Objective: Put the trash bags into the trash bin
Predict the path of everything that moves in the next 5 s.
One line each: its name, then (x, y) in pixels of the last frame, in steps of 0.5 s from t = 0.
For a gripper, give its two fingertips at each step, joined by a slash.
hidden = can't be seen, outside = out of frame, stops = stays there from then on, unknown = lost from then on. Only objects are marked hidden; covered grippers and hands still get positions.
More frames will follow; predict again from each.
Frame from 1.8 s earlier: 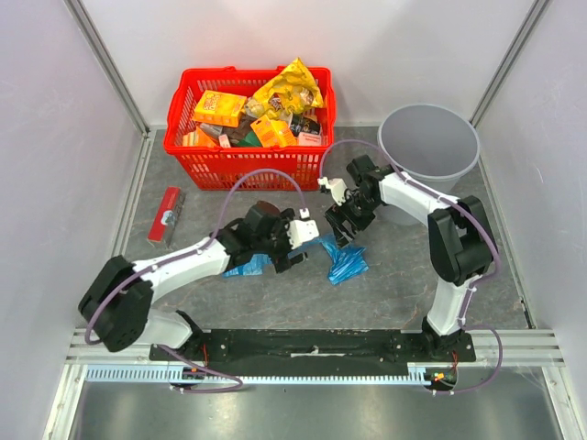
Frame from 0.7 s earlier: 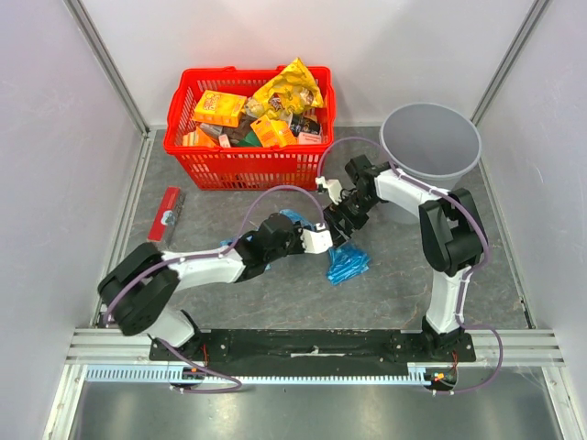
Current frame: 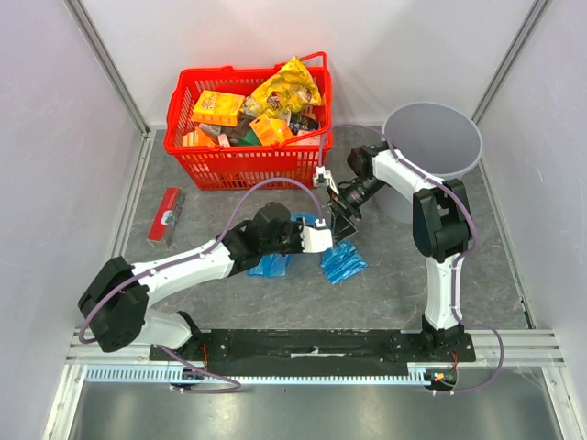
blue trash bag: (280, 249) (278, 251) (279, 249) (282, 252) (282, 257) (285, 257) (287, 257) (289, 249) (272, 232) (265, 231) (258, 231)
crumpled blue trash bag: (342, 261) (342, 260) (342, 260) (343, 259) (346, 257) (350, 254) (354, 250) (354, 250) (359, 254) (386, 257) (413, 260)
grey trash bin: (428, 160) (428, 160) (428, 160) (428, 160) (430, 160) (435, 160) (439, 159) stops
robot's left gripper: (308, 234)/(308, 234) (308, 239)/(308, 239) (308, 225)/(308, 225) (300, 237)/(300, 237) (303, 242)/(303, 242) (305, 237)/(305, 237) (302, 231)/(302, 231) (297, 223)/(297, 223) (259, 215)/(259, 215) (249, 213)/(249, 213) (247, 208)/(247, 208)
robot's right gripper: (332, 243)/(331, 230) (330, 238)/(327, 224) (330, 253)/(326, 243) (330, 247)/(330, 247) (340, 248)/(340, 248) (346, 245)/(346, 245) (350, 238)/(350, 238) (348, 239)/(348, 239) (361, 250)/(361, 250) (373, 246)/(373, 246) (414, 253)/(414, 253)

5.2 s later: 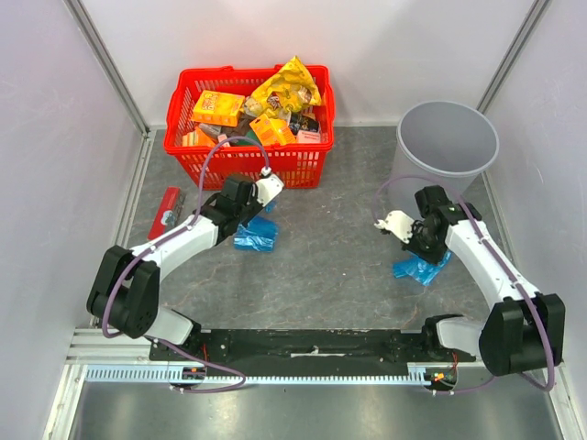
blue trash bag: (258, 231) (257, 233) (262, 230) (293, 209) (322, 188) (336, 193) (339, 213) (306, 230) (295, 242) stops
crumpled blue trash bag: (422, 265) (450, 274) (459, 274) stops
robot's left gripper: (247, 207)/(247, 207) (248, 209)/(248, 209) (266, 204)/(266, 204) (310, 188)/(310, 188) (324, 165)/(324, 165) (352, 163)/(352, 163) (331, 198)/(331, 198) (289, 234)/(289, 234) (270, 250)/(270, 250) (268, 248)/(268, 248) (263, 233)/(263, 233)
robot's right gripper: (429, 261)/(429, 261) (474, 273)/(475, 272) (449, 273)/(462, 253) (428, 258)/(442, 235) (420, 250)/(435, 230) (410, 245)/(425, 226) (402, 240)/(417, 221) (377, 241)/(390, 221) (338, 238)/(349, 219) (327, 230)/(335, 219) (328, 228)/(328, 228)

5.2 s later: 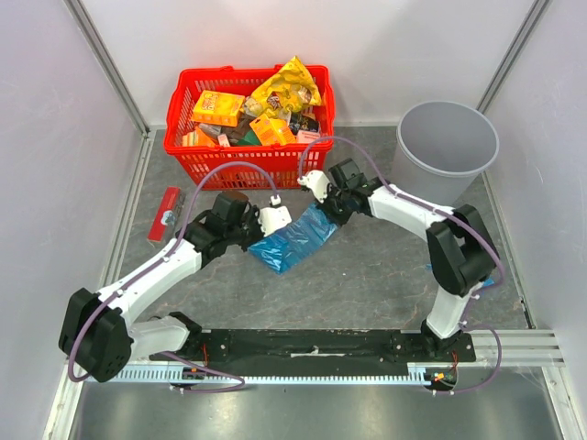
blue trash bag: (293, 239) (299, 231) (302, 230) (302, 240) (303, 244) (303, 246) (304, 247) (306, 248) (308, 249) (301, 234) (304, 235)
robot's left gripper: (263, 230)/(263, 231) (268, 203)/(275, 213) (296, 183)/(305, 201) (313, 200)/(313, 200) (311, 199)/(311, 199) (313, 187)/(314, 188) (311, 189)/(315, 212) (316, 199)/(318, 219) (320, 214)/(320, 214) (309, 189)/(309, 189) (305, 197)/(305, 197)
robot's right gripper: (329, 221)/(329, 221) (330, 202)/(330, 202) (324, 202)/(324, 202) (326, 206)/(326, 206) (323, 208)/(323, 208) (324, 215)/(324, 215) (326, 217)/(326, 217) (331, 219)/(331, 219) (329, 216)/(329, 216) (328, 217)/(328, 217) (326, 203)/(328, 191)

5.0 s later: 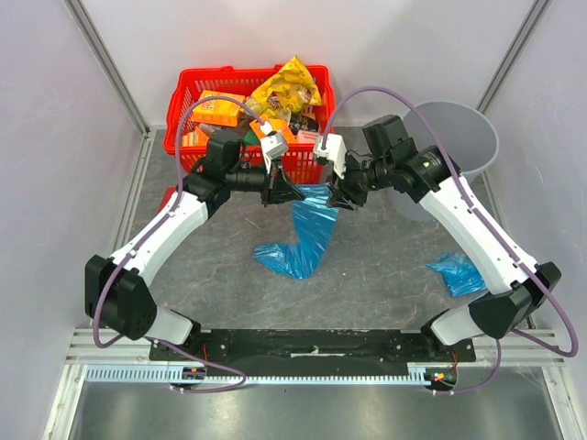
blue trash bag: (304, 235) (305, 238) (306, 242) (307, 238) (308, 234) (306, 231) (306, 229) (303, 227) (299, 226) (298, 222) (297, 222)
robot's left gripper: (305, 197)/(305, 197) (307, 203)/(307, 203) (310, 207)/(310, 207) (304, 193)/(307, 201) (298, 183)/(305, 193) (308, 182)/(309, 183) (309, 181)/(309, 181) (310, 177)/(310, 177) (305, 178)/(305, 178) (298, 169)/(298, 169) (299, 176)/(299, 176)
robot's right gripper: (326, 205)/(329, 194) (317, 199)/(321, 186) (311, 198)/(311, 198) (312, 193)/(312, 193) (316, 186)/(316, 186) (312, 183)/(312, 183) (317, 180)/(317, 180) (320, 181)/(320, 181) (325, 188)/(325, 188) (332, 201)/(333, 198) (331, 195)/(333, 188)

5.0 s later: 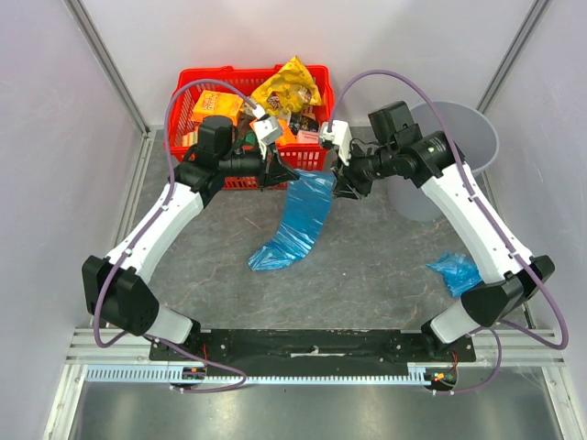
blue trash bag: (297, 222) (298, 224) (299, 222) (290, 242) (289, 244) (289, 244) (290, 241) (291, 236) (293, 231) stops
robot's left gripper: (299, 176)/(299, 176) (300, 180)/(300, 180) (302, 175)/(302, 177) (300, 166)/(300, 166) (268, 193)/(271, 196) (228, 206)/(233, 209) (228, 207)/(232, 210) (241, 210)/(245, 214) (272, 196)/(276, 202) (289, 187)/(297, 197) (294, 181)/(304, 197)
robot's right gripper: (331, 194)/(333, 188) (328, 191)/(329, 188) (326, 178)/(326, 178) (326, 175)/(326, 175) (313, 237)/(320, 225) (300, 253)/(306, 238) (305, 249)/(305, 249) (289, 224)/(289, 224) (293, 189)/(293, 189) stops

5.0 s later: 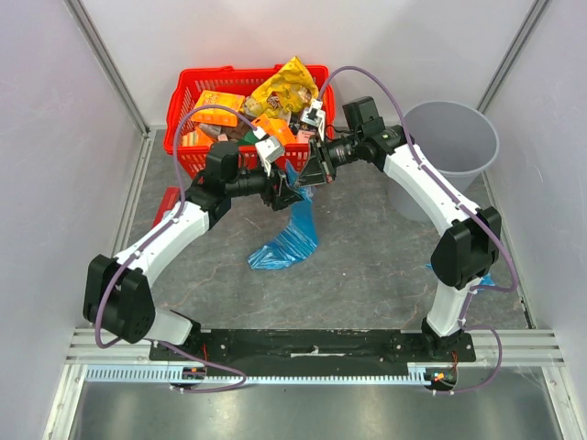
blue trash bag: (291, 229) (292, 229) (293, 229) (294, 229) (292, 230) (293, 229) (295, 227) (296, 218) (294, 204) (293, 204) (295, 209)
robot's left gripper: (295, 181)/(305, 196) (307, 192)/(307, 192) (305, 195)/(305, 195) (301, 199)/(301, 199) (301, 197)/(301, 197) (300, 199)/(300, 199) (295, 201)/(295, 201) (285, 190)/(285, 190) (280, 182)/(280, 182) (281, 185)/(281, 185) (284, 188)/(284, 188)
robot's right gripper: (294, 185)/(294, 185) (297, 180)/(297, 180) (307, 172)/(308, 169) (321, 180)/(325, 172) (314, 196)/(318, 188) (314, 195)/(314, 195) (330, 186)/(330, 186) (343, 179)/(343, 179) (360, 172)/(360, 172) (338, 173)/(345, 158) (316, 177)/(321, 165)

